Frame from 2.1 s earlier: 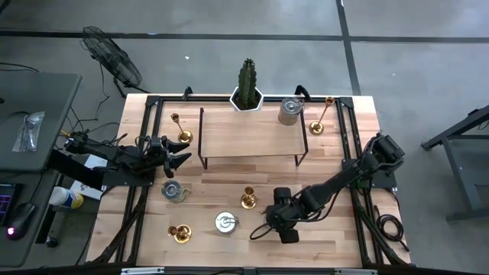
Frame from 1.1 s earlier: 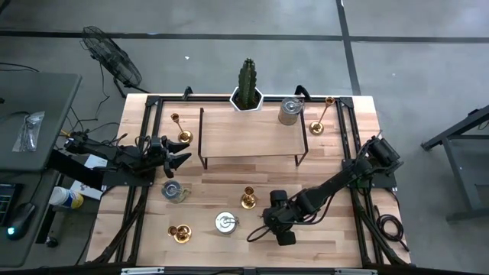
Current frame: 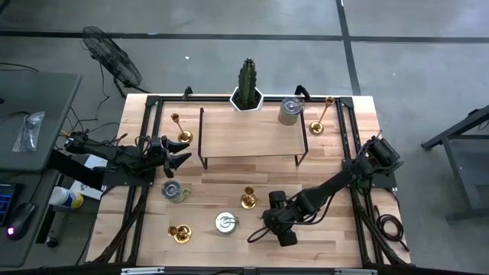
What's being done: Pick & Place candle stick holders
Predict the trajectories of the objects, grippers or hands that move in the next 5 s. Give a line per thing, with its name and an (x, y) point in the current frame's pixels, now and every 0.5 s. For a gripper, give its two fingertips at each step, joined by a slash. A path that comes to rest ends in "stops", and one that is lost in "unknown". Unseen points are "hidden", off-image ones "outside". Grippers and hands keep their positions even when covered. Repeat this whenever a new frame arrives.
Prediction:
glass jar with metal lid: hidden hidden (277, 212) (279, 199) (282, 184) (286, 168) (287, 147) (289, 141) hidden hidden (293, 133)
robot's right gripper: (274, 234)/(270, 215) (273, 234)/(270, 215) (274, 232)/(273, 213) (280, 221)/(280, 202) (280, 202)/(280, 183) (286, 174)/(290, 157) (285, 147)/(296, 134) (283, 146)/(293, 131) (283, 141)/(294, 127) stops

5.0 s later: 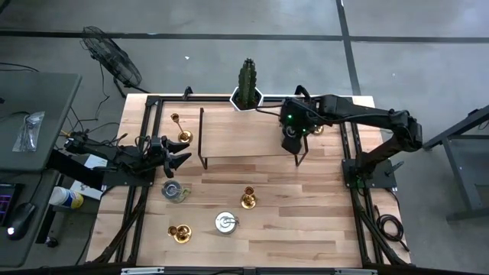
robot's right gripper: (285, 142)/(293, 127) (288, 142)/(295, 126) (288, 142)/(294, 124) (289, 139)/(296, 121) (291, 138)/(299, 119) (295, 143)/(302, 124) (308, 152)/(316, 134) (324, 165)/(328, 148) (329, 167)/(331, 151) (321, 160)/(320, 148) (308, 166)/(306, 151)

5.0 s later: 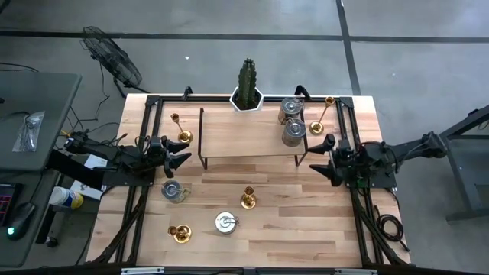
robot's right gripper: (308, 166)/(306, 151) (310, 159)/(310, 156) (313, 158)/(313, 158) (309, 165)/(309, 165) (308, 166)/(308, 166) (312, 143)/(312, 143) (328, 120)/(328, 120) (323, 115)/(330, 113) (320, 108)/(328, 107) (320, 107)/(324, 106) (322, 106)/(323, 106)

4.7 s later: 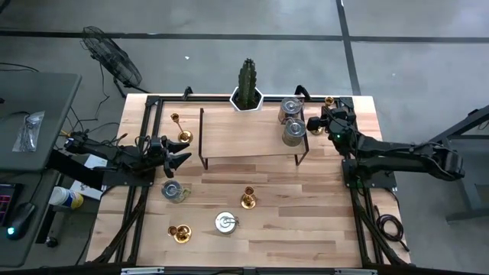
tall brass candlestick holder: (322, 117) (321, 115) (330, 106) (338, 98) (326, 92) (301, 85) (274, 93) (248, 101) (233, 102) (217, 105) (213, 106)
robot's right gripper: (322, 106)/(323, 106) (323, 105)/(323, 105) (328, 96)/(329, 96) (339, 85)/(339, 85) (328, 83)/(328, 82) (296, 76)/(296, 75) (256, 84)/(256, 83) (240, 92)/(240, 91) (228, 91)/(228, 91) (210, 97)/(210, 97) (206, 96)/(206, 95)

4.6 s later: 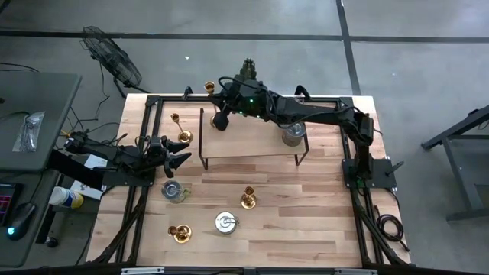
robot's right gripper: (208, 97)/(208, 97) (205, 97)/(205, 96) (205, 96)/(205, 96) (204, 98)/(204, 97) (205, 98)/(205, 98) (205, 99)/(205, 99) (206, 100)/(208, 97) (203, 106)/(208, 95) (201, 109)/(208, 96) (210, 114)/(217, 100) (235, 131)/(239, 116)

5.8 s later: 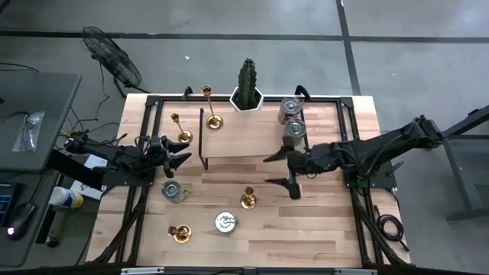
short brass candlestick holder: (248, 198) (248, 198) (248, 198) (248, 198) (248, 198) (248, 198) (248, 196) (246, 195) (243, 191) (234, 167) (231, 141)
robot's right gripper: (264, 180)/(263, 162) (269, 196)/(268, 179) (257, 210)/(258, 194) (244, 203)/(248, 188) (243, 196)/(246, 187) (243, 195)/(245, 190) (244, 193)/(244, 192) (243, 192)/(243, 192) (237, 190)/(237, 190) (229, 163)/(229, 162) (222, 132)/(222, 132)

